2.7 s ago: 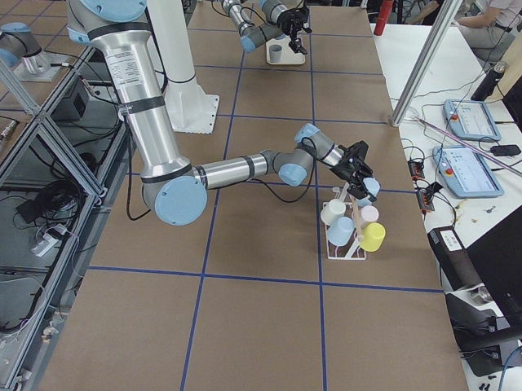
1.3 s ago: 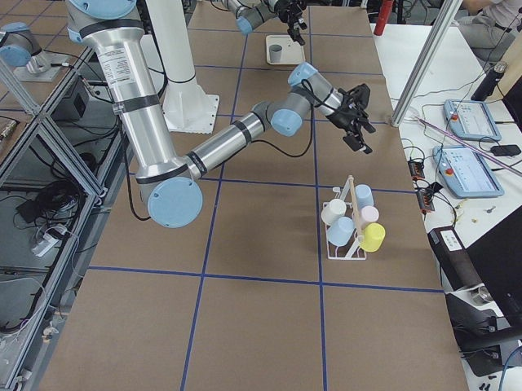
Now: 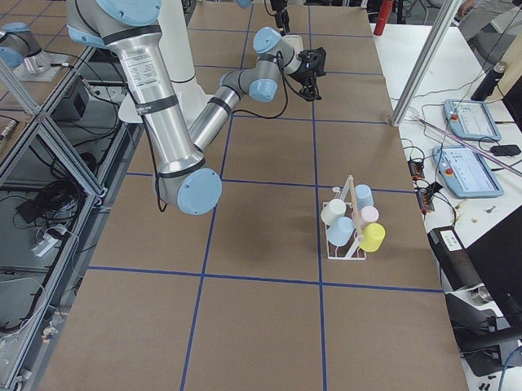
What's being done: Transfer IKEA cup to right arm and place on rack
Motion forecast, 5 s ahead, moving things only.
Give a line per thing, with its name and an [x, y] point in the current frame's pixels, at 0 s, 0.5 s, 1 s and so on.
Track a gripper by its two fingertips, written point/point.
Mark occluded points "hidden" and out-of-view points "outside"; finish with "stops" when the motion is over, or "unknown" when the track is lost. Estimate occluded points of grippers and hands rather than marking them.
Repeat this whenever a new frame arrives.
grey cup: hidden hidden hidden hidden hidden hidden hidden hidden hidden [314, 33] [326, 29]
robot's left gripper: [288, 32]/[284, 36] [284, 34]/[276, 39] [286, 41]/[278, 47] [286, 43]/[279, 48] [285, 42]/[278, 48] [284, 44]/[279, 49] [283, 45]/[279, 49] [281, 47]/[281, 47] [290, 38]/[290, 38] [311, 25]/[311, 26] [331, 23]/[331, 23]
robot's right gripper: [324, 76]/[320, 98] [323, 76]/[320, 98] [324, 77]/[320, 99] [324, 77]/[320, 99] [324, 76]/[320, 99] [324, 76]/[320, 99] [324, 76]/[320, 99] [324, 75]/[320, 98] [324, 73]/[320, 95] [324, 68]/[320, 91] [323, 63]/[318, 86]

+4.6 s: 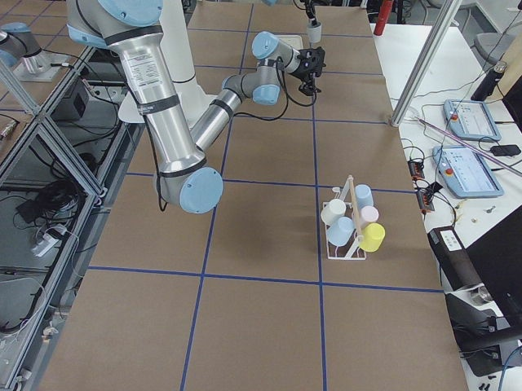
grey cup: [314, 33] [328, 29] [342, 25] [350, 25] [344, 32] [338, 40] [332, 47] [328, 52] [324, 55] [321, 57] [319, 58]
robot's left gripper: [315, 25]/[315, 25] [333, 23]/[333, 23] [343, 23]/[343, 23] [346, 25]/[346, 25] [339, 39]/[339, 39] [331, 48]/[332, 48] [325, 55]/[325, 55] [320, 57]/[321, 57] [315, 59]/[315, 59] [311, 62]/[311, 62] [308, 63]/[309, 62]
robot's right gripper: [324, 67]/[320, 91] [323, 61]/[318, 84] [323, 54]/[317, 77] [319, 51]/[313, 73] [319, 45]/[313, 67] [321, 44]/[315, 66] [323, 43]/[317, 65] [325, 46]/[319, 68] stops

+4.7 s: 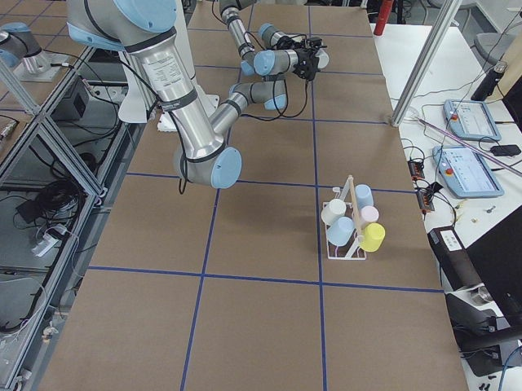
grey cup: [320, 58] [319, 59] [323, 58] [328, 57] [334, 74] [341, 110] [348, 147] [345, 164] [340, 176] [338, 180] [338, 180]
robot's left gripper: [309, 62]/[310, 62] [308, 63]/[308, 62] [307, 60]/[307, 59] [302, 66]/[311, 51] [300, 68]/[310, 48] [310, 66]/[317, 46] [312, 61]/[316, 46] [312, 56]/[313, 45] stops
robot's right gripper: [326, 47]/[320, 69] [327, 47]/[321, 68] [328, 50]/[324, 66] [333, 49]/[328, 65] [351, 53]/[346, 70] [366, 96]/[363, 114] [364, 140]/[361, 157] [355, 165]/[353, 180] [352, 173]/[349, 187] stops

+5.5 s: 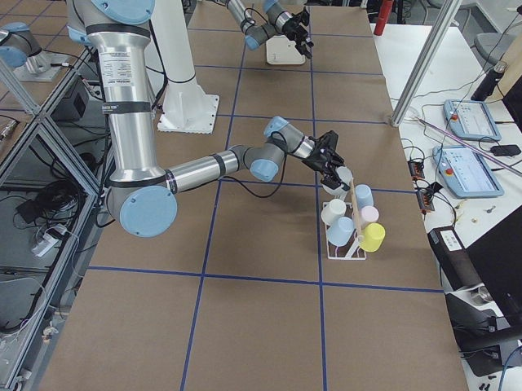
grey cup: [338, 181] [336, 183] [333, 189] [330, 193] stops
robot's left gripper: [311, 57]/[313, 47] [311, 57]/[313, 46] [311, 57]/[313, 46] [314, 54]/[315, 45] [324, 40]/[322, 38] [331, 17]/[326, 22] outside/[324, 6] outside outside outside outside
robot's right gripper: [351, 177]/[349, 189] [350, 179]/[348, 191] [348, 175]/[346, 193] [345, 166]/[344, 184] [336, 162]/[336, 180] [324, 187]/[330, 206] [305, 216]/[315, 241] [286, 235]/[293, 262] [272, 243]/[276, 271] stops

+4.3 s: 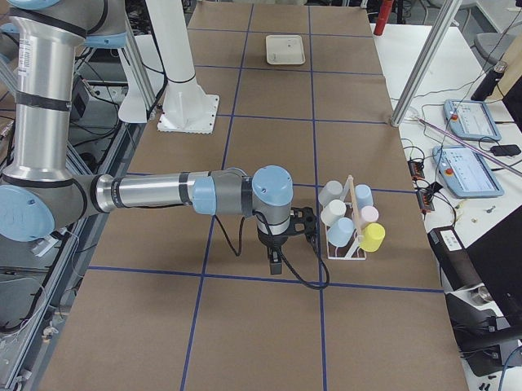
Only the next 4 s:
robot's right gripper: [272, 241]/[275, 270] [271, 242]/[274, 271] [270, 242]/[272, 271] [269, 241]/[270, 270] [268, 238]/[269, 267] [266, 236]/[266, 265] [260, 242]/[258, 271] [259, 246]/[256, 275] [259, 247]/[256, 276]

